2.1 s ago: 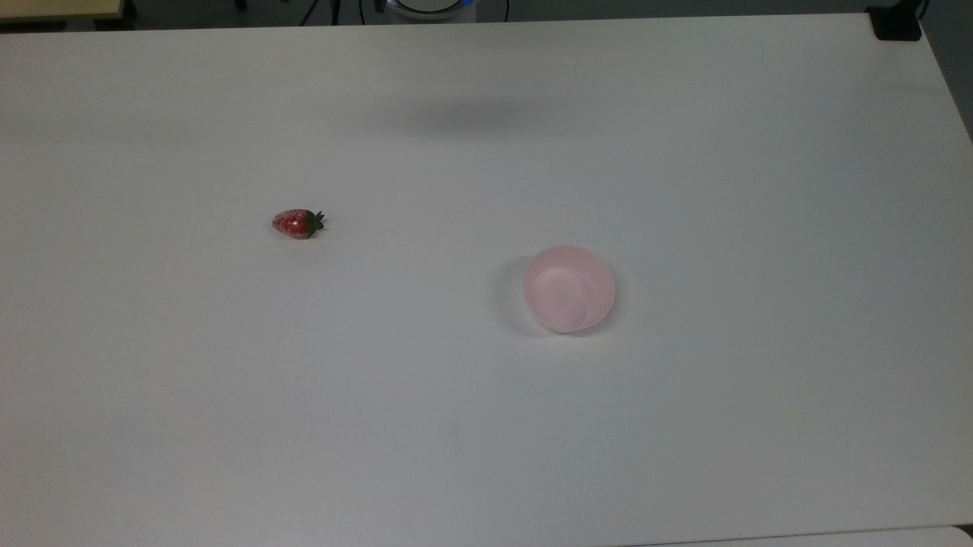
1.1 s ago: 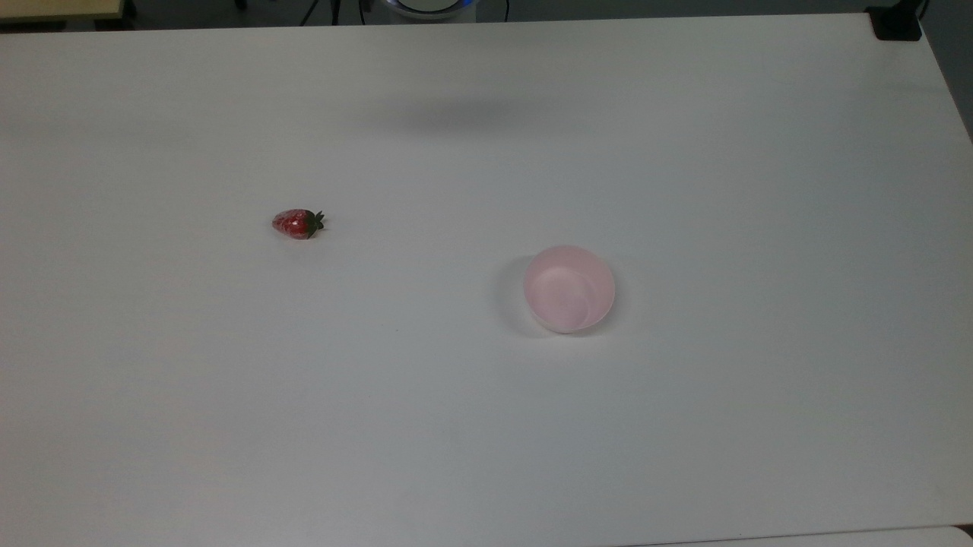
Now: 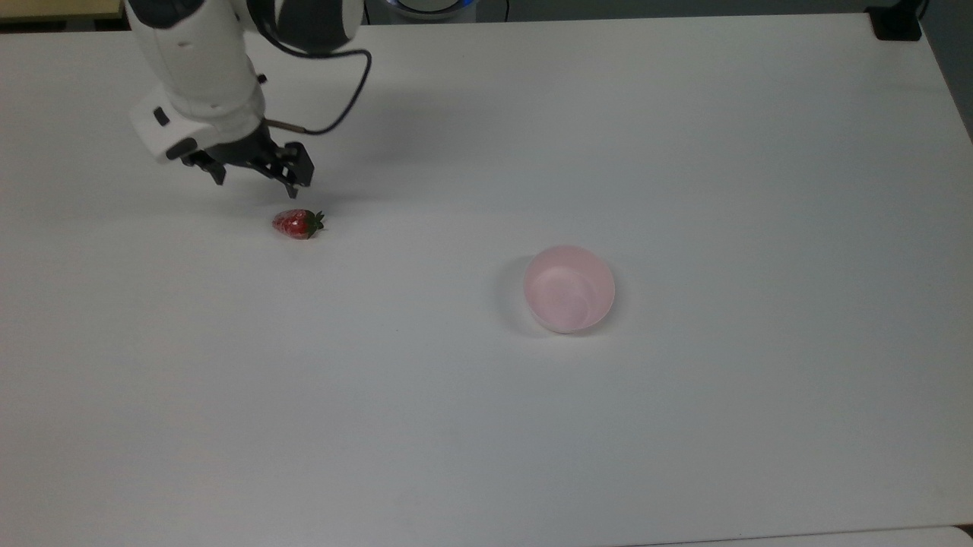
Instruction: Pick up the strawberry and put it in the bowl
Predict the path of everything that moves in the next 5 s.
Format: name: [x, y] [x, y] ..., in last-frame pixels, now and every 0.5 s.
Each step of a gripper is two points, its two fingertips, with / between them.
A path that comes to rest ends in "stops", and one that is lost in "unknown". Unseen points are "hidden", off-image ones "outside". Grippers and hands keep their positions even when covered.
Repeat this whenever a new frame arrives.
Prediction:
red strawberry: [298, 223] [298, 223] [298, 224] [293, 226] [243, 294] [209, 318] stops
black two-finger gripper: [219, 184]/[293, 196] [249, 209]/[317, 223] [253, 218]/[319, 234] [264, 222]/[317, 236] [269, 227]/[311, 237] [251, 225]/[304, 246] [204, 240]/[253, 278] [182, 287]/[211, 327] [175, 294]/[184, 337] [194, 300]/[208, 341] [207, 305]/[222, 340]

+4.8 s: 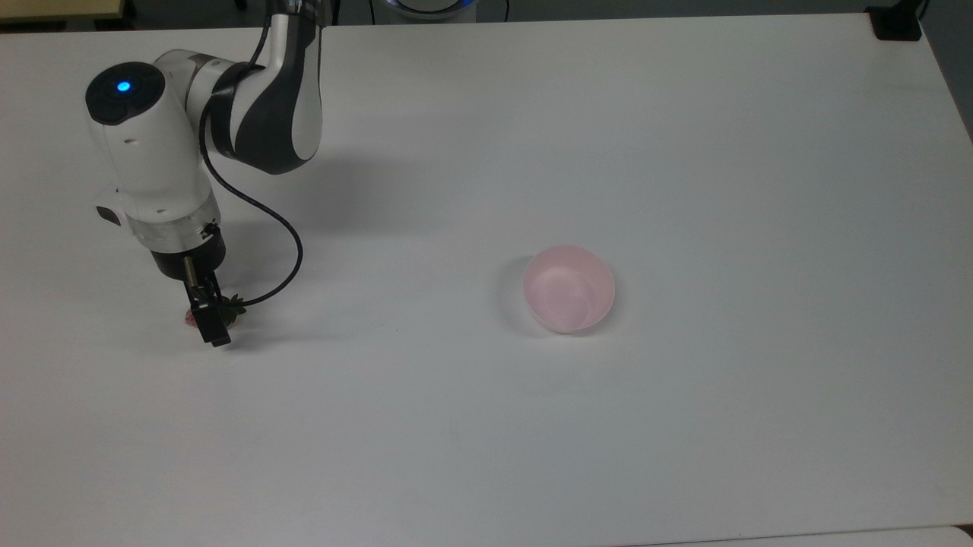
red strawberry: [214, 313] [211, 318] [208, 318] [235, 318] [412, 312] [533, 304] [559, 296] [566, 291] stops
black two-finger gripper: [205, 304]/[222, 343] [208, 307]/[222, 336] [205, 307]/[219, 334] [231, 307]/[248, 333] [402, 306]/[428, 327] [520, 303]/[552, 319] [544, 297]/[576, 311] [534, 283]/[593, 307] [494, 204]/[566, 239] [413, 81]/[490, 124] [369, 11]/[434, 48]

